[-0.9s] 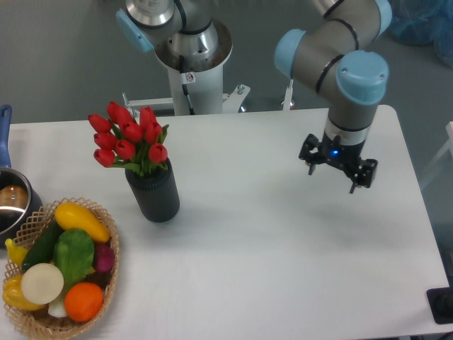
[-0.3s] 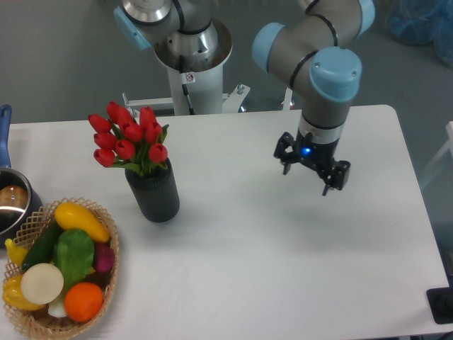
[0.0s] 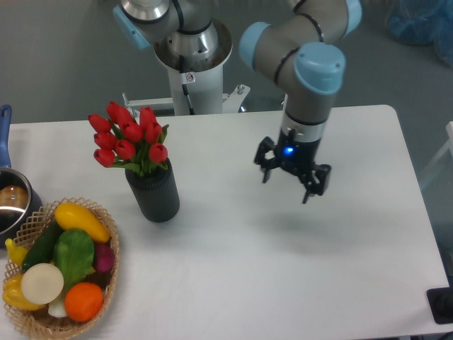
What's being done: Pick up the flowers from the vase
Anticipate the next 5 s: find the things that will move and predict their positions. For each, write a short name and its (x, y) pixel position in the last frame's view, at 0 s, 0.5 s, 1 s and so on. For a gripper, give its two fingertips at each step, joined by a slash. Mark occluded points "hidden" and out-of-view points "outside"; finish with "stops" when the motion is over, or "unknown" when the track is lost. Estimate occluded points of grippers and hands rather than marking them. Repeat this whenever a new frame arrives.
red tulip bouquet: (132, 142) (132, 142) (132, 142) (132, 142) (132, 142) (132, 142) (130, 141) (129, 139) (129, 136) (134, 128) (142, 115)
gripper: (306, 199)/(270, 180) (266, 204)/(231, 183) (272, 194)/(234, 176) (241, 186)/(208, 164) (207, 172)/(177, 144) (178, 168)/(152, 138) (157, 170)/(135, 137) (148, 168)/(134, 144) (145, 155)/(142, 151) (144, 150)/(141, 145) (155, 137)/(151, 133)

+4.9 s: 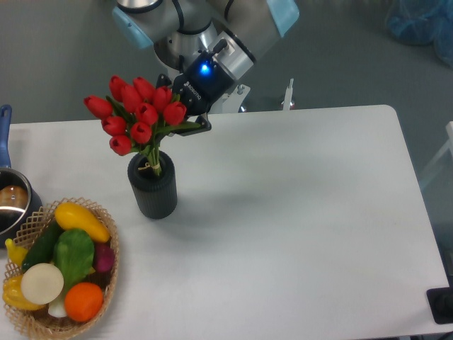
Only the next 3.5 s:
red tulip bouquet: (140, 118) (148, 105) (149, 97) (141, 90) (168, 86) (218, 103) (294, 131) (296, 166)
gripper: (152, 139)/(149, 135) (158, 126)/(154, 122) (161, 120)/(157, 116) (144, 118)/(139, 112) (161, 109)/(156, 103) (228, 134)/(222, 130) (305, 152)/(299, 149) (320, 158)/(317, 157)

